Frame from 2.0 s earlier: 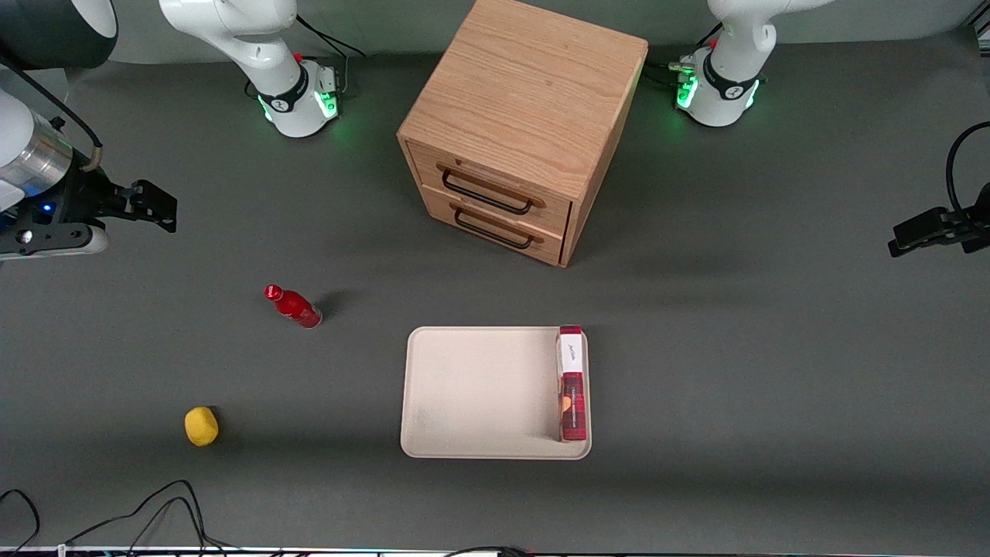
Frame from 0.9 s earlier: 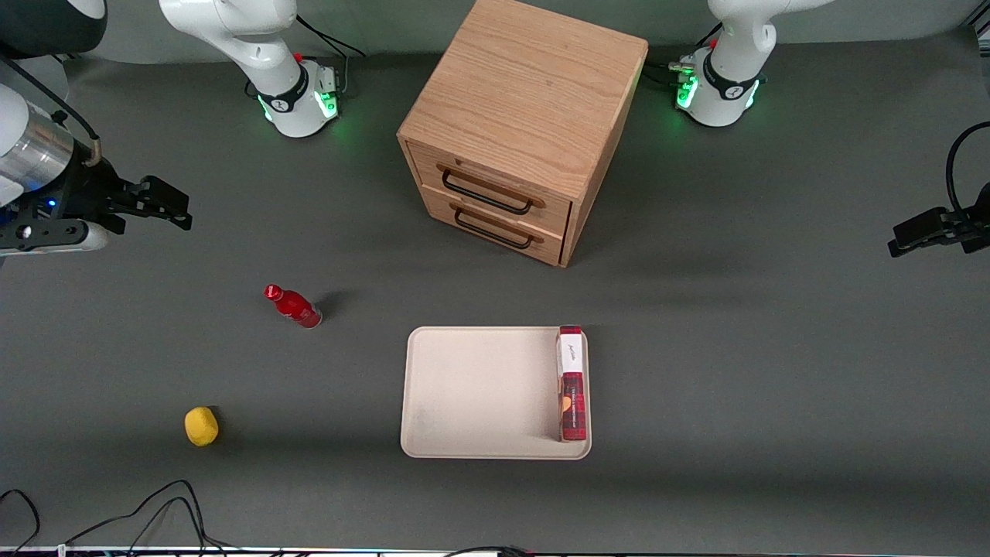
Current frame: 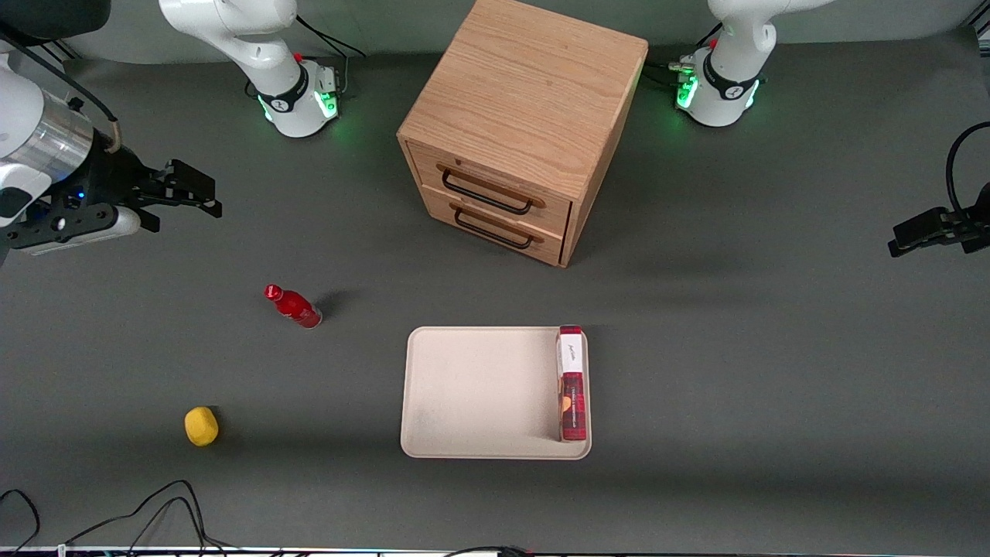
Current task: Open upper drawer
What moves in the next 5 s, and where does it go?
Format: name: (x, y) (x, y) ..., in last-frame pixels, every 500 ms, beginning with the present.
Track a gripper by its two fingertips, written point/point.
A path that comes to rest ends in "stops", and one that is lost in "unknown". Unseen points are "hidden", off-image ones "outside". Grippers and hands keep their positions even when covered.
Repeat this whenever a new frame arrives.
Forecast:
gripper: (162, 226)/(219, 212) (231, 232)/(285, 211) (322, 254)/(368, 222) (377, 245)/(415, 205) (396, 251)/(429, 207) (422, 242)/(452, 197) (440, 217)/(471, 171) (440, 218)/(470, 172) (445, 227)/(474, 183) (453, 233)/(481, 191) (458, 237)/(484, 196)

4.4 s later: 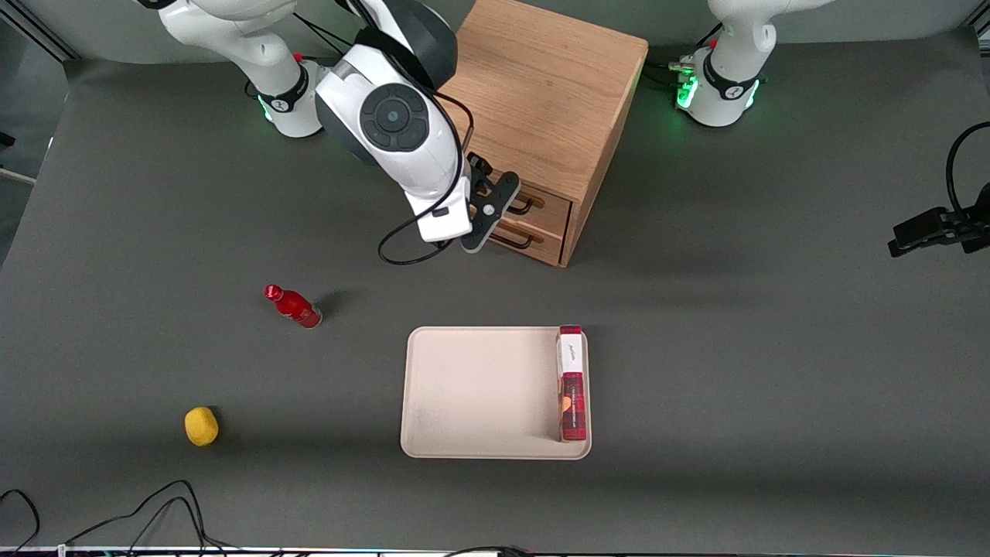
wooden upper drawer with black handle: (517, 132) (517, 132) (517, 132) (516, 133) (512, 142) (507, 153) (505, 156) (501, 163) (498, 170) (495, 178) (493, 183)
gripper: (452, 233)/(480, 191) (458, 237)/(484, 196) (459, 239)/(485, 198) (459, 241)/(484, 200) (454, 250)/(480, 210) (444, 260)/(471, 220) (445, 263)/(472, 224) (442, 276)/(469, 237) (440, 285)/(468, 246) (434, 292)/(463, 253) (430, 300)/(459, 261)

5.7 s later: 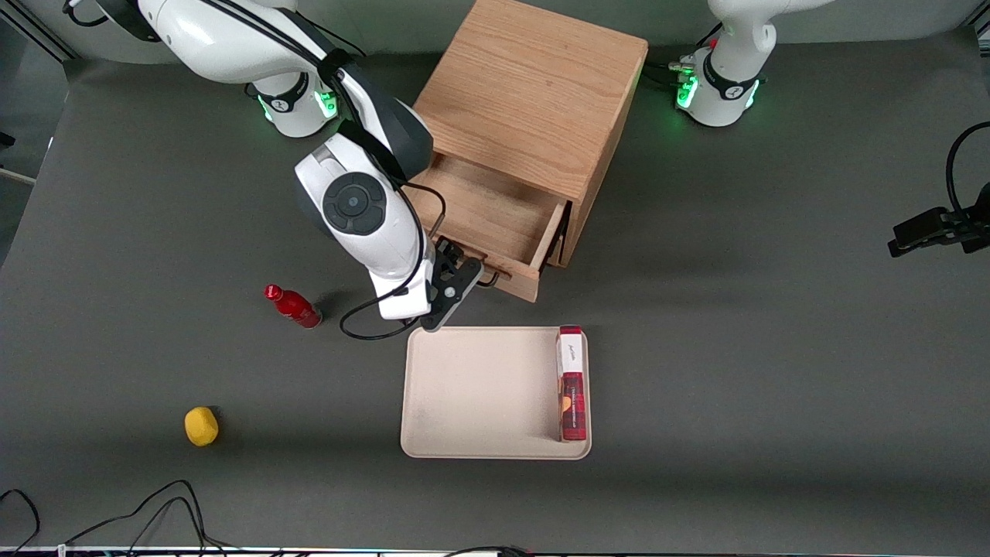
wooden upper drawer with black handle: (487, 195) (483, 202) (478, 214) (474, 222) (469, 234) (465, 241) stops
gripper: (421, 312)/(452, 273) (415, 320)/(447, 281) (408, 331)/(440, 292) (405, 340)/(437, 300) (398, 353)/(432, 314) (393, 359)/(428, 320) (390, 363)/(425, 325) (390, 363)/(425, 324) (388, 360)/(423, 321) (383, 348)/(418, 311) (371, 341)/(408, 303)

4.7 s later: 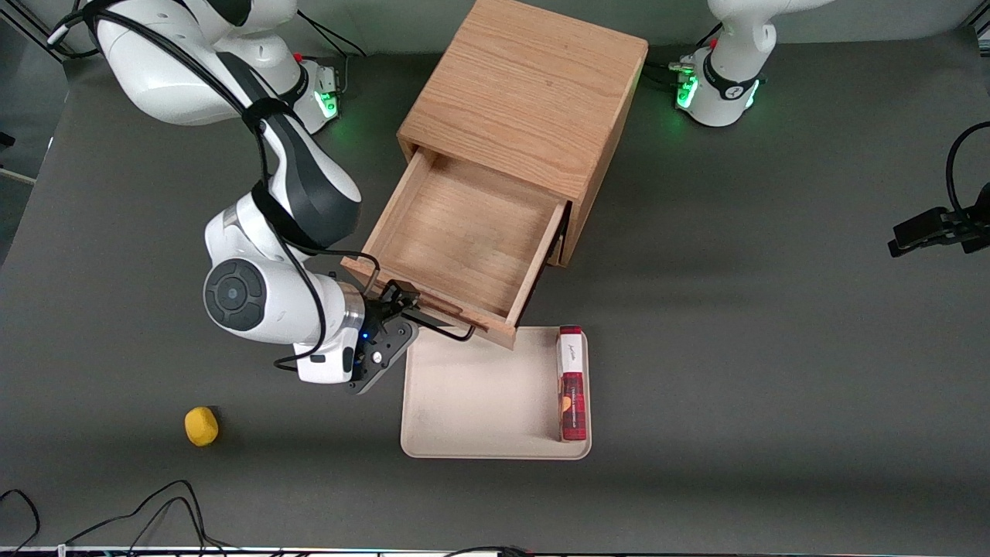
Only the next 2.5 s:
gripper: (380, 345)/(415, 307) (350, 340)/(391, 302) (256, 306)/(308, 276) (145, 277)/(204, 264) (121, 246)/(175, 250) (99, 229)/(154, 236)

